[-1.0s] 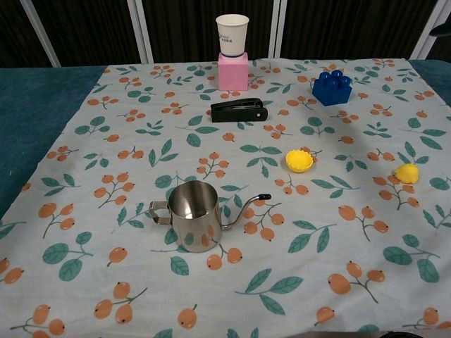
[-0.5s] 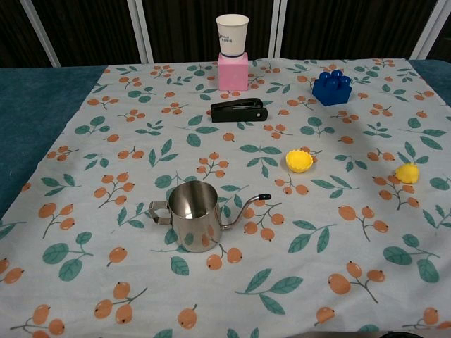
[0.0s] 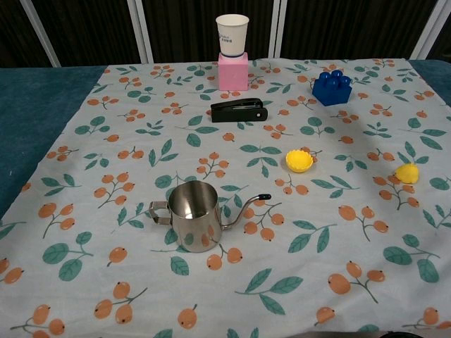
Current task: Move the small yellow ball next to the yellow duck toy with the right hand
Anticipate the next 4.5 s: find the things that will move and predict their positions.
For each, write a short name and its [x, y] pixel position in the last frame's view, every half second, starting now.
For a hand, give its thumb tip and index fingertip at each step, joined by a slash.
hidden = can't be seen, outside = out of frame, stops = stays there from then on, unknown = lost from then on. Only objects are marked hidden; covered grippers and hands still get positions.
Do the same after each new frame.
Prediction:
small yellow duck toy: [407, 173] [407, 173] [407, 173] [407, 173] [406, 175] [386, 155] [343, 140] [308, 147] [301, 152] [300, 156]
right five-fingered robot hand: outside [450, 143]/[421, 88] [421, 175]/[399, 139] [416, 187]/[397, 158] [412, 186]/[397, 165] [391, 165]/[378, 149] [348, 150]/[336, 134] [313, 155]/[300, 141] [308, 158]/[292, 138] [309, 155]/[285, 123]

